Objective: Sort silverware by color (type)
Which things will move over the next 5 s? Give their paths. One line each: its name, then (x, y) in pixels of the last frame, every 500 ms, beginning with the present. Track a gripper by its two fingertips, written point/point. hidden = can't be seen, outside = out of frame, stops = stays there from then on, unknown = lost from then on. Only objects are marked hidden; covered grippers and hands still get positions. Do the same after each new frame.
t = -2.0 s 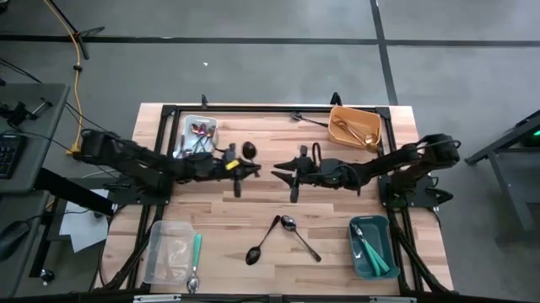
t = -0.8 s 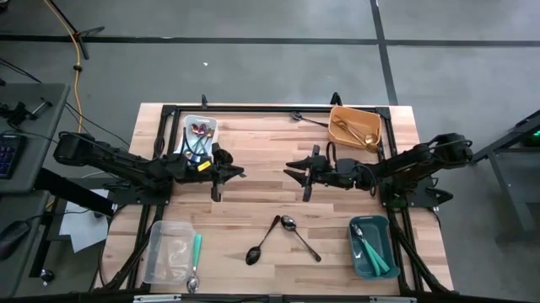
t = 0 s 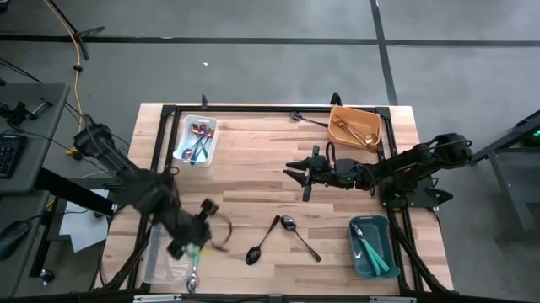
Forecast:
teal-handled spoon: (195, 264) (195, 264) (195, 264) (195, 264) (195, 264) (195, 264) (195, 264) (195, 264) (195, 264) (197, 262) (210, 252)
robot's left gripper: (212, 236)/(212, 236) (181, 255)/(181, 255) (171, 244)/(171, 244) (167, 237)/(167, 237) (168, 238)/(167, 239) (172, 236)/(167, 240) (203, 232)/(196, 243) (211, 226)/(210, 237) (194, 233)/(194, 233) (196, 240)/(196, 240) (207, 230)/(207, 230)

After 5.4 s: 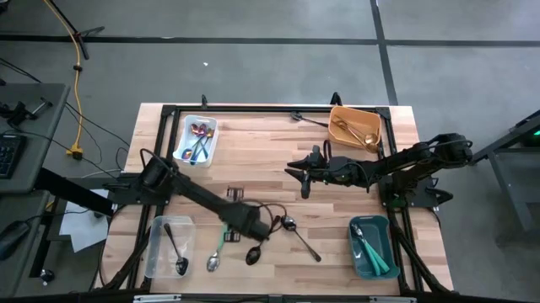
black spoon: (175, 251) (175, 251) (175, 251) (175, 251) (175, 251) (178, 245) (183, 237) stops
teal-handled spoon: (219, 244) (219, 244) (219, 244) (219, 244) (219, 244) (212, 228) (231, 210) (263, 177) (258, 173) (259, 175) (260, 177)
clear plastic container: (170, 247) (170, 247) (170, 247) (170, 247) (170, 247) (172, 241) (176, 233) stops
robot's left gripper: (231, 209)/(231, 209) (234, 209)/(234, 210) (225, 220)/(229, 228) (222, 219)/(229, 228) (221, 220)/(229, 229) (226, 219)/(227, 222) (247, 187)/(249, 191) (267, 168)/(269, 171) (259, 164)/(260, 168) (259, 165)/(260, 168) (261, 168)/(261, 172)
robot's right gripper: (285, 170)/(286, 165) (285, 170)/(287, 166) (285, 170)/(287, 166) (286, 172)/(288, 167) (286, 172)/(288, 168) (286, 172)/(288, 168) (286, 172)/(288, 168) (285, 178)/(286, 174) (284, 178)/(285, 172) (284, 179)/(285, 174) (271, 181)/(272, 174)

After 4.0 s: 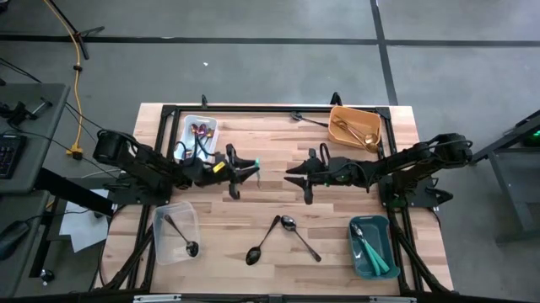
teal-handled spoon: (258, 173) (259, 175) (260, 177) (263, 178) (267, 179) (268, 180) (269, 181) (273, 183) (273, 183) (289, 185) (325, 207)
robot's left gripper: (259, 164)/(260, 168) (259, 165)/(260, 168) (261, 168)/(261, 172) (262, 169)/(263, 173) (271, 171)/(271, 175) (271, 171)/(271, 175) (271, 170)/(271, 177) (267, 167)/(268, 179) (247, 162)/(248, 174) stops
robot's right gripper: (284, 178)/(285, 172) (284, 179)/(285, 174) (271, 181)/(272, 174) (262, 188)/(264, 173) (261, 189)/(262, 175) (262, 185)/(262, 181) (262, 187)/(262, 184) (266, 188)/(267, 186) (268, 186)/(268, 183) (278, 191)/(278, 188) (332, 223)/(333, 221)

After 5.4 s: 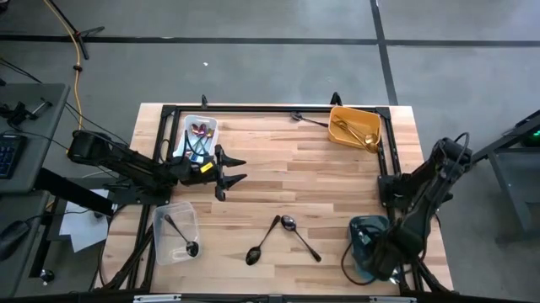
robot's right gripper: (374, 251)/(376, 250) (373, 248)/(375, 246) (369, 248)/(371, 247) (368, 248)/(370, 246) (371, 251)/(373, 249) (369, 257)/(379, 250) (329, 240)/(336, 232) (295, 191)/(302, 181) (282, 181)/(285, 169) stops

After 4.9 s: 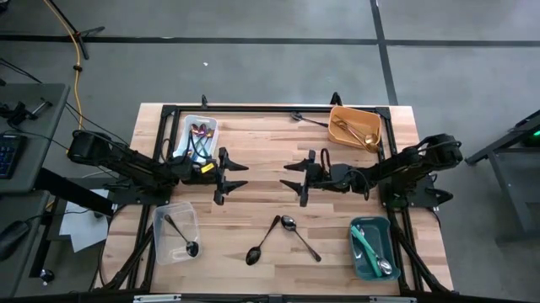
glossy black spoon: (300, 237) (300, 237) (300, 237) (300, 237) (300, 237) (300, 237) (300, 236) (306, 226) (304, 210) (289, 181) (280, 162)
robot's right gripper: (280, 180)/(283, 167) (280, 180)/(283, 168) (278, 187)/(280, 176) (296, 237)/(303, 226) (300, 242)/(307, 231) (302, 243)/(308, 235) (306, 240)/(306, 239) (318, 226)/(318, 226) (321, 211)/(322, 211) (288, 185)/(289, 184) (278, 164)/(278, 163)

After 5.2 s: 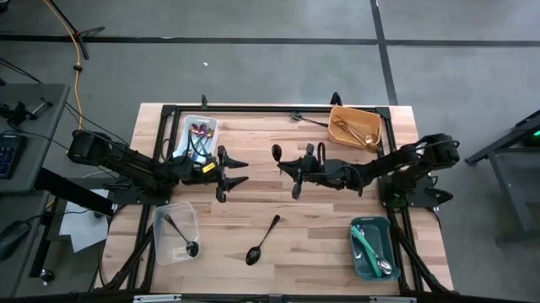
glossy black spoon: (278, 158) (278, 159) (276, 168) (274, 174) (273, 177) (272, 179) (272, 179) (271, 177) (263, 174) (244, 171) (235, 169)
robot's left gripper: (249, 166)/(249, 178) (249, 165)/(249, 177) (264, 165)/(265, 177) (271, 169)/(271, 181) (272, 173)/(271, 185) (275, 176)/(275, 188) (276, 175)/(276, 184) (276, 178)/(276, 179) (274, 175)/(274, 175) (249, 173)/(249, 173) (240, 171)/(240, 171)
robot's right gripper: (278, 164)/(278, 164) (277, 165)/(277, 165) (276, 169)/(276, 168) (275, 182)/(275, 182) (273, 186)/(273, 186) (273, 185)/(273, 184) (273, 185)/(273, 184) (273, 185)/(273, 184) (275, 188)/(275, 182) (281, 188)/(281, 181) (281, 187)/(281, 180)

